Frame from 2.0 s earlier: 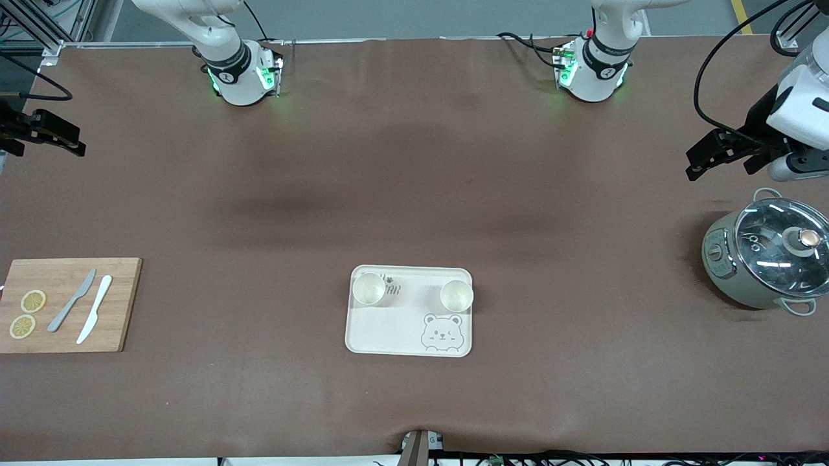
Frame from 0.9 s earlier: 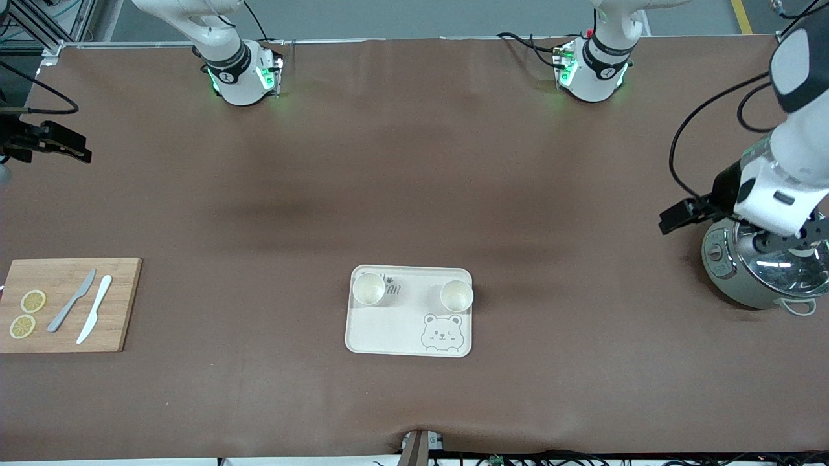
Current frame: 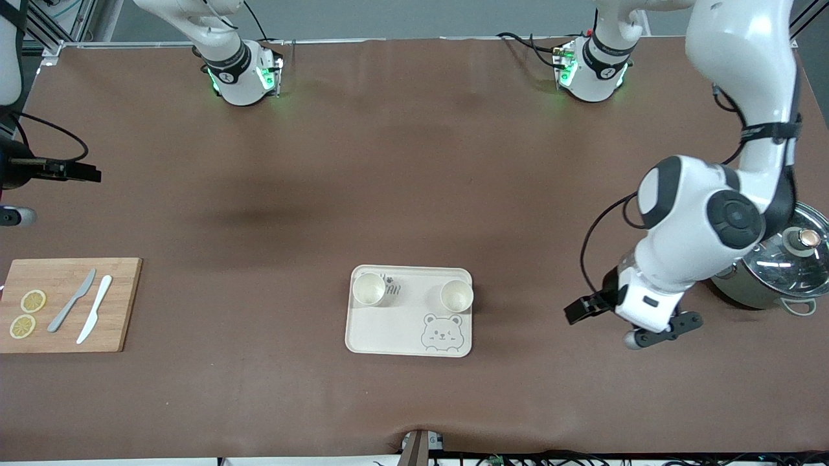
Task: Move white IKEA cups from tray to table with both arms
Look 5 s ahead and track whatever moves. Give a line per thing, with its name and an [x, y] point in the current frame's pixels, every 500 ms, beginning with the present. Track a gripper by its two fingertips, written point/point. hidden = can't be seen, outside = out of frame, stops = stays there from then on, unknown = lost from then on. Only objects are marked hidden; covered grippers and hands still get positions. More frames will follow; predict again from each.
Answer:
white cup: [369, 289] [369, 289] [369, 289] [369, 289] [369, 289] [369, 289] [370, 289] [372, 289] [359, 283] [319, 267] [266, 248]
white cup: [456, 295] [456, 295] [456, 295] [456, 295] [448, 294] [460, 308] [521, 315] [590, 297] [633, 263] [635, 243] [615, 233]
robot's left gripper: [572, 319]/[609, 307] [500, 328]/[535, 318] [468, 311]/[500, 304] [454, 301]/[483, 295] [454, 291]/[460, 290] [469, 306]/[471, 305] [515, 317]/[517, 316] [610, 296]/[612, 296] [654, 256]/[655, 256] [636, 236]/[637, 235] [623, 232]/[624, 232]
robot's right gripper: [50, 173]/[99, 176] [90, 194]/[131, 202] [169, 220]/[202, 236] [245, 230]/[276, 251] [294, 238]/[321, 263] [327, 251]/[350, 277] [350, 263]/[368, 284] [366, 273]/[367, 274] [361, 274]/[361, 274] [304, 261]/[304, 261] [250, 242]/[251, 242]

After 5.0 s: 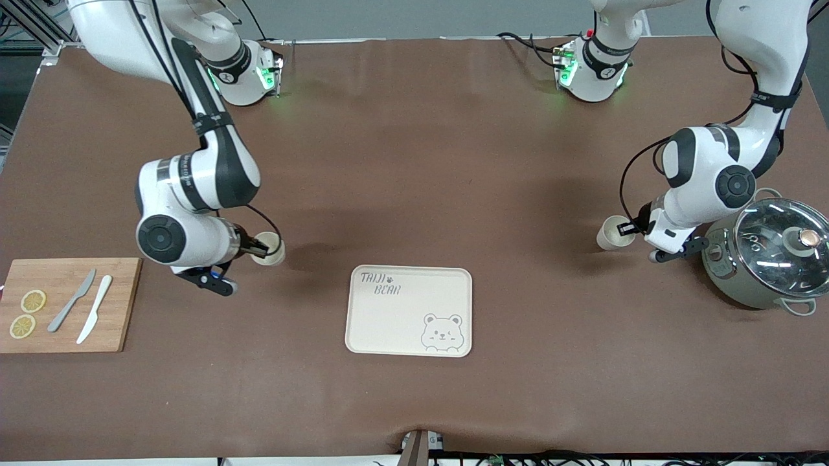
white cup: [268, 249] [214, 241] [188, 237] stops
robot's left gripper: [624, 232]/[625, 232] [615, 237]/[628, 232] [629, 244]/[662, 234] [675, 247]/[715, 236] [722, 248]/[769, 236] [737, 250]/[786, 238] [735, 238]/[785, 226] [742, 210]/[796, 200] stops
robot's right gripper: [253, 242]/[253, 242] [197, 236]/[198, 236] [170, 235]/[171, 235] [172, 233]/[173, 233] [169, 233]/[178, 234] [154, 228]/[186, 229] [127, 230]/[165, 230] [82, 226]/[128, 225] [33, 170]/[88, 166] outside/[47, 123] outside/[45, 122]

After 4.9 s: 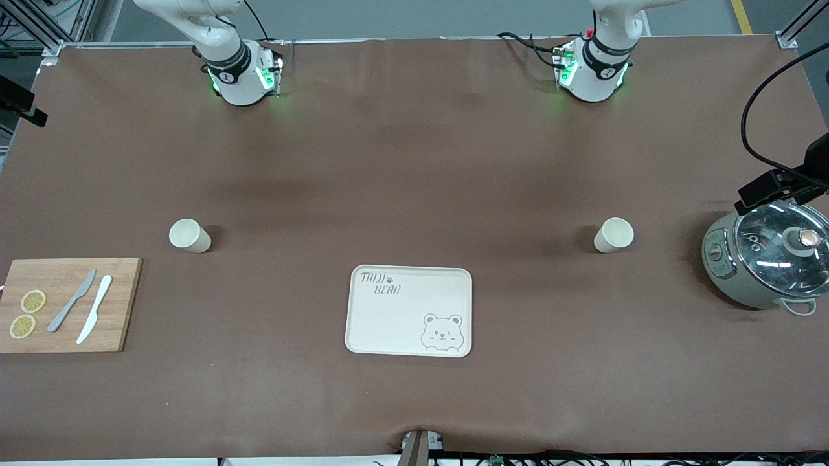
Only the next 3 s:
robot's left gripper: [740, 211]/[793, 201] [753, 210]/[806, 198] [751, 206]/[804, 195] [738, 204]/[793, 198] [713, 203]/[769, 200] [718, 203]/[773, 200] [722, 203]/[778, 199]

